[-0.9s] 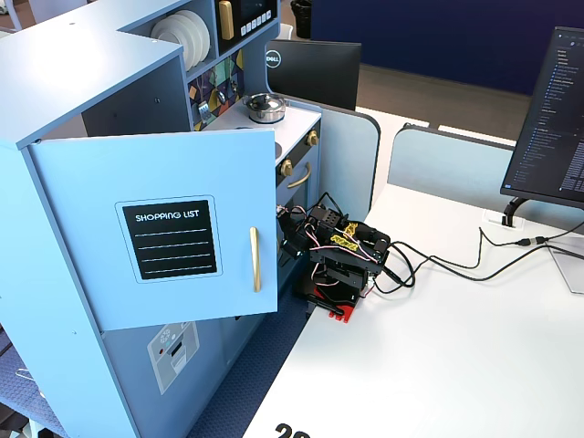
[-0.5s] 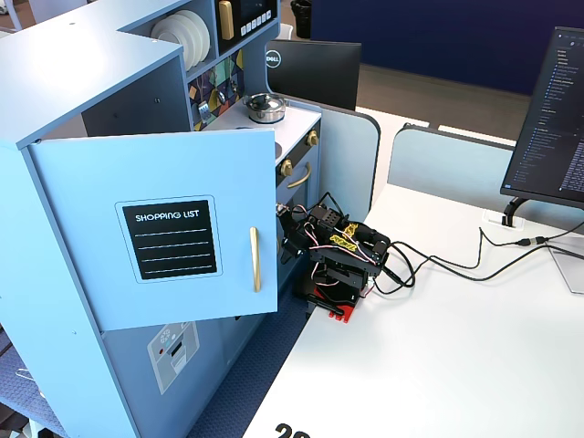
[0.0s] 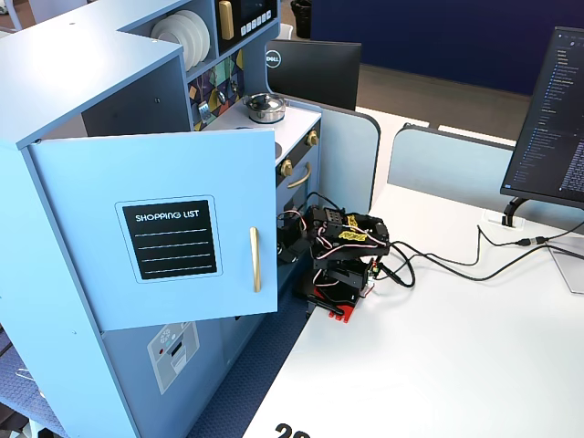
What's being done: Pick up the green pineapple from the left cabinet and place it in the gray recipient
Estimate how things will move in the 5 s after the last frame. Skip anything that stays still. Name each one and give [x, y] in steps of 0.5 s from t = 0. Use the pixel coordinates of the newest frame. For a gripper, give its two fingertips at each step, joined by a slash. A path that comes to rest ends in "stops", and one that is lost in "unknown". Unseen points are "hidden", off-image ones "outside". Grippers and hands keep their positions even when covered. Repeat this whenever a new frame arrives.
green toy pineapple: hidden hidden hidden hidden hidden hidden hidden hidden hidden [246, 122] [223, 130]
black robot gripper: [254, 273]/[250, 268] [239, 254]/[235, 248] [230, 252]/[223, 239] [221, 251]/[210, 231] [210, 253]/[199, 234] [205, 249]/[197, 237] [224, 232]/[217, 220] [244, 215]/[237, 204] [248, 171]/[241, 161] [244, 132]/[238, 123] [223, 140]/[216, 131]

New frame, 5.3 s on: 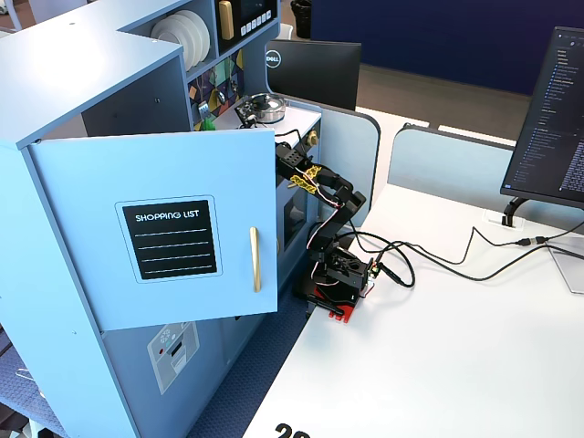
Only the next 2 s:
black robot gripper: [211, 145]/[203, 136] [215, 159]/[200, 141] [234, 194]/[222, 181] [252, 230]/[245, 221] [271, 266]/[267, 262]

